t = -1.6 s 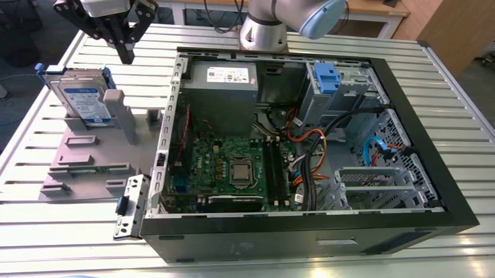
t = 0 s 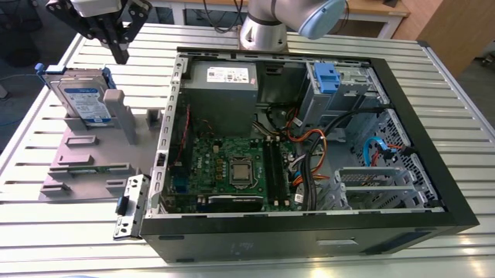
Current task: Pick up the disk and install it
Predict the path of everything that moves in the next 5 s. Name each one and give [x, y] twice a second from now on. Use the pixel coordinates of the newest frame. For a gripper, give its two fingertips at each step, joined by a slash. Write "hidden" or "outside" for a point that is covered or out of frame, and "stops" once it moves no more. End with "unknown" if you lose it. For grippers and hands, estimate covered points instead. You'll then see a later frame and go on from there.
gripper: [125, 61]/[125, 61] [124, 61]/[124, 61] [123, 61]/[122, 61] [121, 61]/[121, 61] [121, 61]/[120, 61] [119, 61]/[119, 61] [118, 61]/[118, 61] [118, 61]/[117, 61] [117, 61]/[117, 61] [114, 62]/[114, 62] [113, 62]/[113, 62]

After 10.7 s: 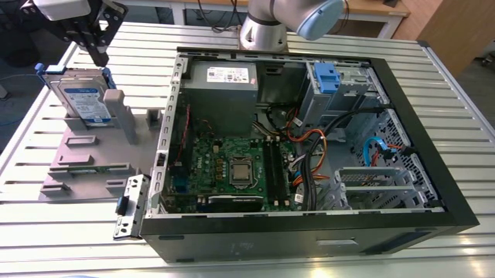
gripper: [105, 64]/[105, 64] [105, 64]/[105, 64] [105, 64]/[105, 64] [105, 64]/[105, 64] [104, 64]/[104, 64] [101, 65]/[101, 65] [100, 65]/[100, 65] [98, 65]/[98, 65] [96, 65]/[96, 65] stops

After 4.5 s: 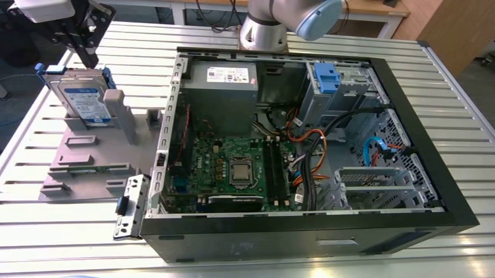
gripper: [94, 65]/[94, 65] [93, 65]/[93, 65] [92, 65]/[92, 65] [91, 65]/[91, 65] [91, 65]/[90, 65] [89, 66]/[89, 66] [89, 66]/[88, 66] [88, 67]/[88, 66] [85, 67]/[84, 67] stops

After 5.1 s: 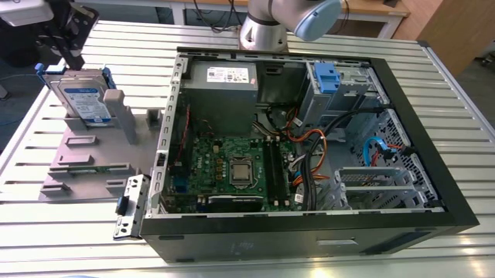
gripper: [81, 67]/[80, 67] [80, 67]/[80, 67] [80, 67]/[79, 67] [79, 68]/[79, 68] [77, 71]/[77, 71] [75, 71]/[75, 71] [74, 71]/[73, 71] [72, 71]/[71, 71] [69, 72]/[69, 72] [67, 72]/[66, 72] [64, 73]/[64, 73]

